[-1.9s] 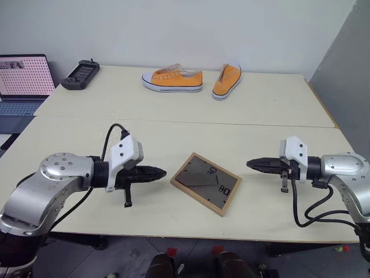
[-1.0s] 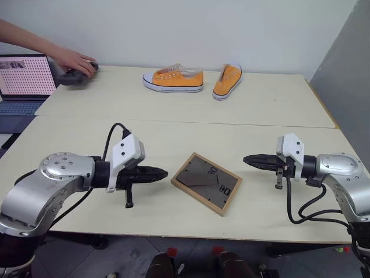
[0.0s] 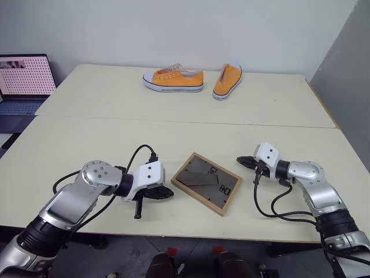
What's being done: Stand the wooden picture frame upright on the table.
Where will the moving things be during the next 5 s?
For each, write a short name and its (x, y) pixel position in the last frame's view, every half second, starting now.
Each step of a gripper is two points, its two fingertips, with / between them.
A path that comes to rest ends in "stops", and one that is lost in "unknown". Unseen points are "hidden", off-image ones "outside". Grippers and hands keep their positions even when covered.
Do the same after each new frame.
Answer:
wooden picture frame: (207, 184) (208, 184) (207, 181) (209, 177) (209, 177) (209, 177) (209, 177) (208, 177) (206, 175) (205, 175) (202, 176)
left gripper: (173, 193)/(173, 195) (177, 192)/(176, 193) (185, 176)/(184, 178) (189, 168)/(188, 170) (161, 172)/(161, 174) (177, 170)/(176, 171) (187, 181)/(184, 183) (193, 188)/(189, 191) (192, 190)/(188, 193) (188, 191)/(186, 194) (188, 191)/(186, 194)
right gripper: (236, 159)/(237, 160) (235, 171)/(235, 173) (228, 177)/(229, 179) (230, 178)/(231, 180) (238, 175)/(239, 177) (237, 170)/(238, 171) (235, 172)/(236, 174) (229, 170)/(229, 172) (225, 168)/(225, 170) (231, 168)/(231, 170) (227, 169)/(227, 170)

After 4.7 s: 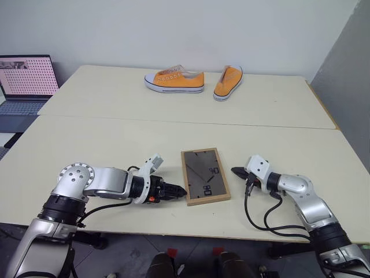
wooden picture frame: (205, 175) (201, 176) (197, 176) (196, 176) (200, 169) (202, 166) (198, 156) (195, 136) (203, 120) (212, 104) (210, 106)
left gripper: (187, 192)/(184, 195) (190, 190)/(186, 194) (193, 189)/(188, 193) (193, 188)/(188, 192) (193, 179)/(188, 183) (193, 175)/(189, 179) (188, 164)/(184, 169) (183, 144)/(179, 149) (189, 129)/(185, 134) (195, 114)/(190, 120) (193, 115)/(188, 121)
right gripper: (231, 169)/(232, 170) (224, 169)/(224, 170) (217, 169)/(217, 170) (214, 167)/(215, 169) (219, 167)/(220, 169) (220, 166)/(220, 168) (226, 163)/(227, 165) (231, 148)/(232, 148) (219, 116)/(224, 113) (208, 84)/(215, 78) (220, 94)/(225, 86)

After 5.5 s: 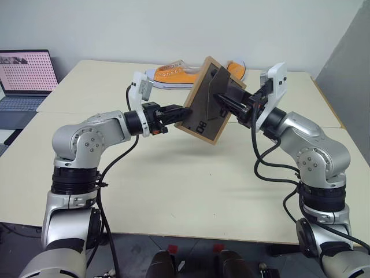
wooden picture frame: (210, 101) (205, 100) (210, 96) (209, 110) (210, 128) (213, 134) (215, 131) (216, 129) (216, 130) (207, 126) (180, 120)
left gripper: (192, 111)/(187, 116) (190, 107)/(185, 113) (193, 104)/(188, 109) (191, 115)/(187, 120) (191, 129)/(187, 133) (194, 133)/(189, 137) (195, 130)/(191, 134) (197, 128)/(191, 132) (194, 125)/(188, 130) (168, 117)/(168, 122) (125, 134)/(141, 145)
right gripper: (213, 95)/(220, 88) (219, 96)/(227, 89) (240, 114)/(250, 104) (247, 123)/(253, 110) (245, 127)/(249, 113) (242, 130)/(244, 114) (241, 127)/(241, 113) (239, 124)/(239, 113) (239, 126)/(238, 115) (228, 129)/(228, 118) (198, 140)/(199, 128)

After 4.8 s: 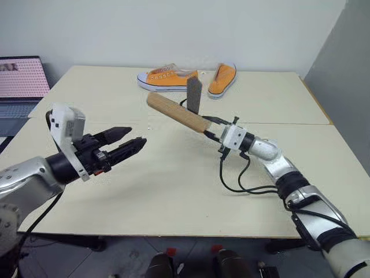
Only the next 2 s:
wooden picture frame: (179, 113) (182, 133) (186, 145) (186, 147) (190, 147)
left gripper: (132, 129)/(146, 140) (112, 144)/(129, 156) (111, 137)/(128, 151) (118, 136)/(134, 149) (138, 141)/(153, 155)
right gripper: (202, 130)/(201, 117) (191, 158)/(196, 149) (190, 170)/(196, 162) (190, 171)/(200, 158) (217, 173)/(223, 155)

